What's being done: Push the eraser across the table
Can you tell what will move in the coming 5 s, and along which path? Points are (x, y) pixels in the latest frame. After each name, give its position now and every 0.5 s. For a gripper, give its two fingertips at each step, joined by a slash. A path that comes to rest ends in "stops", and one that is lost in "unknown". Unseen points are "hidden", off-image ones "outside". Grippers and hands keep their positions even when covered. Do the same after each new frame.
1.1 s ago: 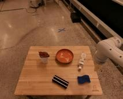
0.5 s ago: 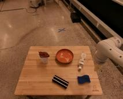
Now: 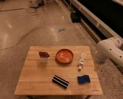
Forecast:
robot's right gripper: (94, 70)/(91, 58) (94, 70)/(91, 58) (94, 70)/(91, 58) (90, 73)/(87, 61) (83, 79)/(81, 67) (79, 83)/(76, 71) (78, 84)/(74, 73) (78, 85)/(74, 73) (76, 86)/(74, 80) (73, 87)/(71, 84) (69, 86)/(67, 83)

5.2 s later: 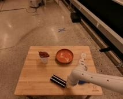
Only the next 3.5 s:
black and white striped eraser: (58, 81) (54, 80) (51, 79) (47, 77) (43, 75) (40, 74) (36, 72) (33, 71)
robot's right gripper: (67, 86)/(66, 83) (63, 84)/(62, 81) (59, 83)/(58, 80) (55, 82)/(53, 79) (51, 81)/(49, 78) (47, 79)/(45, 76) (42, 77)/(41, 75) (37, 75)/(36, 73)

